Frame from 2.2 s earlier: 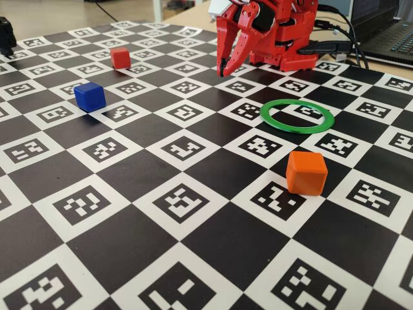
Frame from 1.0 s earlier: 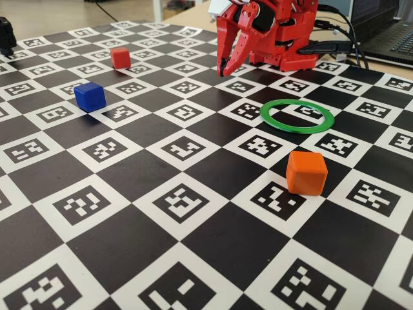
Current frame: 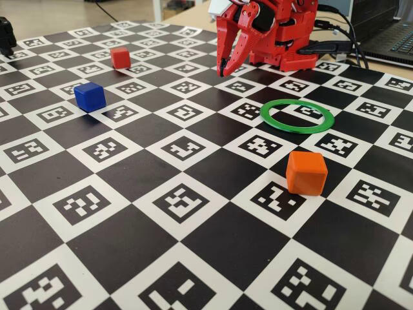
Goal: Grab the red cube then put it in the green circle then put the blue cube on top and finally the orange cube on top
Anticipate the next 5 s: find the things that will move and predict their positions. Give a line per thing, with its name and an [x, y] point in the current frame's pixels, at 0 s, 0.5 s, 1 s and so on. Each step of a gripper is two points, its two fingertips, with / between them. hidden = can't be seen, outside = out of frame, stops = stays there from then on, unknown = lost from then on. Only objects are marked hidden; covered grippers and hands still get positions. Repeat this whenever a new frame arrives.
red robot gripper: [225, 76]/[220, 76] [225, 76]/[220, 76] [225, 76]/[220, 76] [225, 76]/[220, 76] [225, 76]/[220, 76] [225, 66]/[221, 66] [212, 28]/[213, 27] outside outside outside [99, 27]/[142, 28]

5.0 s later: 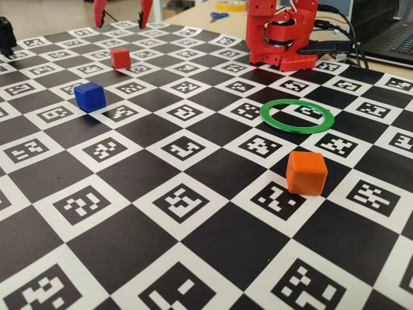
red cube: [120, 58] [120, 58] [120, 58] [120, 58] [122, 58] [126, 52] [129, 23] [165, 10] [210, 10] [255, 37] [293, 65]
red robot gripper: [99, 27]/[142, 28] [98, 42]/[140, 43] [96, 58]/[137, 57] [101, 63]/[137, 61] [109, 64]/[136, 62] [115, 58]/[138, 56] [116, 30]/[142, 27] [153, 19]/[175, 17] [201, 23]/[217, 19] [253, 50]/[261, 44] [291, 79]/[296, 71]

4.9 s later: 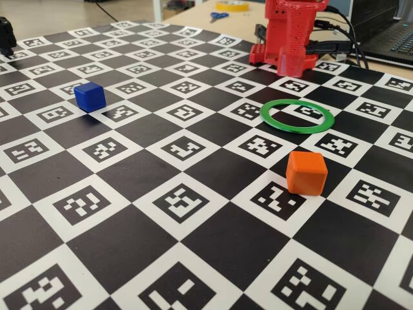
red cube: [292, 63] [300, 76] [299, 90] [300, 98] [299, 104] stops
red robot gripper: [290, 77]/[294, 68] [293, 89]/[304, 80] [291, 103]/[304, 93] [292, 111]/[305, 101] [291, 117]/[304, 106] [289, 120]/[303, 108] [285, 120]/[302, 105] [279, 120]/[299, 101] [269, 110]/[290, 90] [226, 73]/[252, 62] [133, 39]/[173, 36]

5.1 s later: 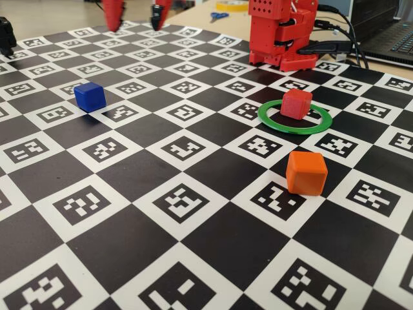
blue cube: [90, 97] [90, 97] [90, 97] [90, 97] [90, 97] [90, 97] [93, 96] [117, 65] [162, 13] [209, 3] [250, 12]
red robot gripper: [114, 32]/[157, 30] [72, 56]/[117, 51] [64, 90]/[106, 83] [64, 103]/[106, 94] [67, 109]/[106, 99] [71, 110]/[107, 100] [77, 108]/[107, 100] [102, 78]/[131, 70] [146, 25]/[175, 20] [194, 12]/[220, 6] [237, 24]/[260, 16]

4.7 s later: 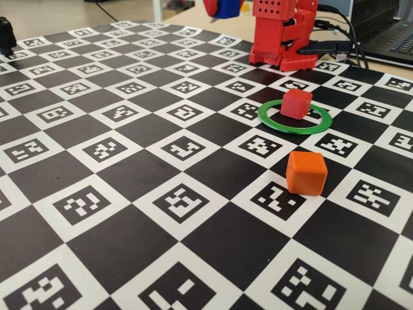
blue cube: [226, 5] [267, 17] [298, 39] [299, 53] [300, 66] [301, 77] stops
red robot gripper: [212, 16]/[236, 9] [254, 29]/[276, 21] [289, 53]/[305, 43] [290, 67]/[305, 57] [291, 81]/[306, 70] [291, 92]/[306, 81] [290, 95]/[306, 84] [283, 95]/[305, 83] [278, 92]/[305, 80] [272, 74]/[300, 62] [271, 54]/[296, 43]

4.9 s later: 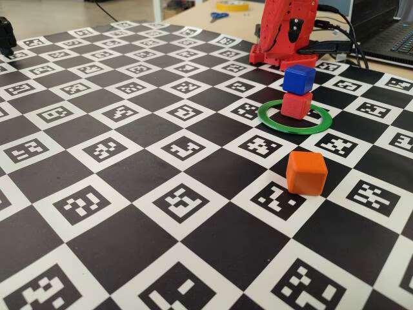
orange cube: [307, 173] [307, 173] [307, 173] [307, 173] [307, 173] [307, 173] [307, 173] [307, 173] [307, 172] [305, 164] [299, 128]
red robot gripper: [265, 52]/[293, 42] [296, 62]/[306, 49] [326, 71]/[320, 56] [348, 90]/[327, 70] [331, 130]/[318, 107] [315, 170]/[309, 144] [304, 201]/[304, 172] [304, 202]/[305, 177] [304, 200]/[305, 180] [302, 189]/[304, 173] [293, 152]/[300, 137]

